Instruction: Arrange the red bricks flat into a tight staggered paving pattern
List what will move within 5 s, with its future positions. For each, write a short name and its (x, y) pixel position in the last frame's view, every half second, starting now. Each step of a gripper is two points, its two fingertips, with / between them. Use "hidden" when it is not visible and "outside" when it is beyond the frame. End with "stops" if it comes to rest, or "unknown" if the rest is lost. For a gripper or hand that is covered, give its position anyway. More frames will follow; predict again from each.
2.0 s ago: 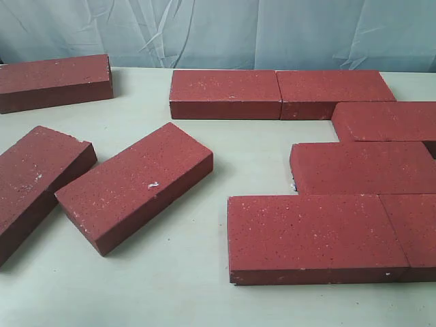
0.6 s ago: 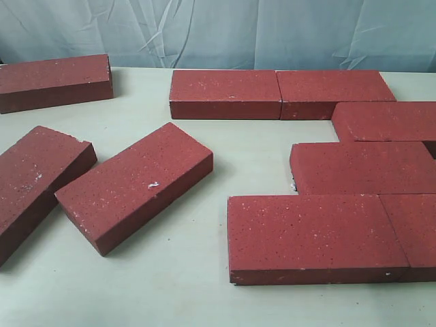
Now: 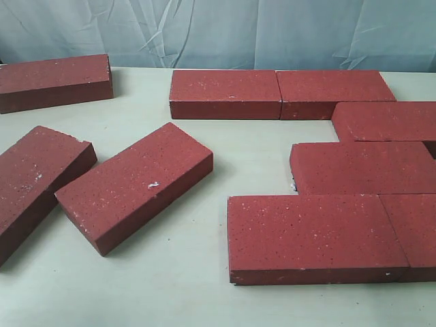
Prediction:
red brick with white chip: (136, 185) (136, 185) (136, 185) (136, 185) (136, 185) (136, 185) (136, 185) (137, 184) (141, 182) (161, 171) (190, 153)
robot's right gripper: outside outside outside (404, 37)/(404, 37) (298, 58)/(298, 58) (235, 88)/(235, 88) (160, 121)/(160, 121) (128, 160)/(128, 160) (136, 169)/(136, 169) (161, 155)/(161, 155) (191, 139)/(191, 139)

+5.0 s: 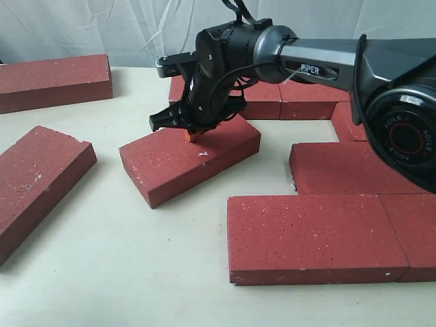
red brick with white chip: (190, 153) (190, 153) (190, 153) (190, 153) (190, 153) (187, 151) (179, 144) (175, 138) (175, 138) (175, 137) (174, 134)
robot's right gripper: (191, 139)/(191, 139) (185, 117)/(185, 117) (168, 139)/(168, 139) (169, 174)/(169, 174) (165, 193)/(165, 193) (160, 199)/(160, 199) (147, 174)/(147, 174) (137, 153)/(137, 153) (158, 175)/(158, 175) (176, 170)/(176, 170) (173, 157)/(173, 157)

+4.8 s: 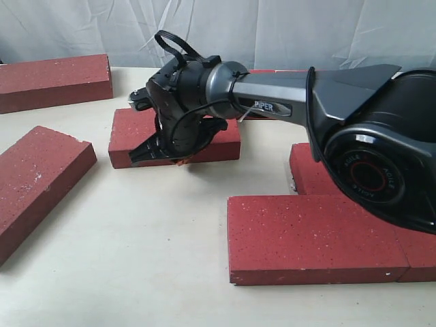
red brick with white chip: (174, 135) (173, 133) (171, 130) (171, 130) (171, 130) (171, 130) (171, 130) (185, 130) (204, 130) (230, 130) (235, 130)
robot's right gripper: (179, 163)/(179, 163) (171, 154)/(171, 154) (157, 143)/(157, 143) (133, 98)/(133, 98) (103, 94)/(103, 94) (87, 81)/(87, 81) (99, 114)/(99, 114) (121, 122)/(121, 122) (142, 126)/(142, 126) (166, 125)/(166, 125) (179, 115)/(179, 115)

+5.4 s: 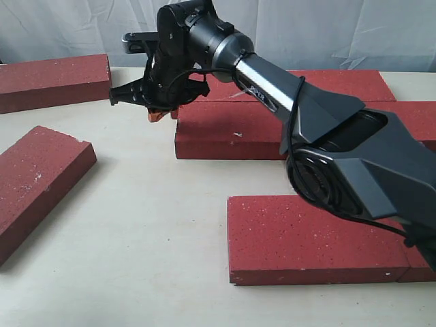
red brick with white chip: (238, 130) (238, 130) (248, 130) (255, 130) (258, 130) (262, 130) (262, 130) (262, 130) (263, 130) (264, 130) (271, 130)
robot's right gripper: (152, 118)/(152, 118) (148, 142)/(148, 142) (167, 142)/(167, 142) (186, 129)/(186, 129) (191, 128)/(191, 128) (191, 127)/(191, 127) (176, 132)/(176, 132) (193, 125)/(193, 125) (198, 133)/(198, 133) (194, 132)/(194, 132) (218, 132)/(218, 132)

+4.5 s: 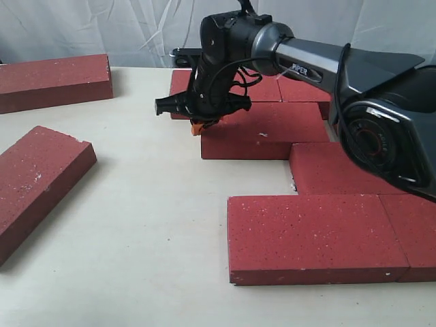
red brick with white chip: (264, 130) (271, 130) (279, 130) (283, 130) stops
robot's right gripper: (194, 132)/(194, 132) (218, 132)/(218, 132) (199, 118)/(199, 118) (191, 110)/(191, 110) (248, 112)/(248, 112) (355, 68)/(355, 68) (356, 64)/(356, 64) (356, 63)/(356, 63) (359, 60)/(359, 60) (357, 53)/(357, 53) (357, 53)/(357, 53)

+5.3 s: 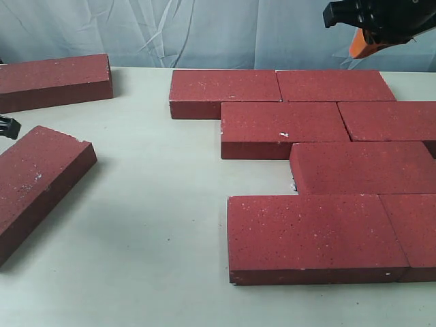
red brick with white speckles: (20, 191) (20, 191) (34, 191) (56, 191) (78, 191) (116, 201) (115, 200) (115, 200) (112, 198) (106, 193) (106, 193)
robot's left gripper: outside (13, 138)/(14, 138) (22, 160)/(22, 160) (30, 164)/(30, 164) (93, 164)/(93, 165) (137, 167)/(138, 167) (143, 144)/(143, 144) (134, 226)/(134, 226) (62, 246)/(62, 247) (46, 217)/(46, 218) (76, 126)/(76, 126)
robot's right gripper: (357, 53)/(357, 53) (356, 51)/(356, 51) (356, 51)/(356, 51) (356, 48)/(356, 48) (355, 47)/(355, 47) (355, 47)/(355, 47) (352, 61)/(352, 61) stops

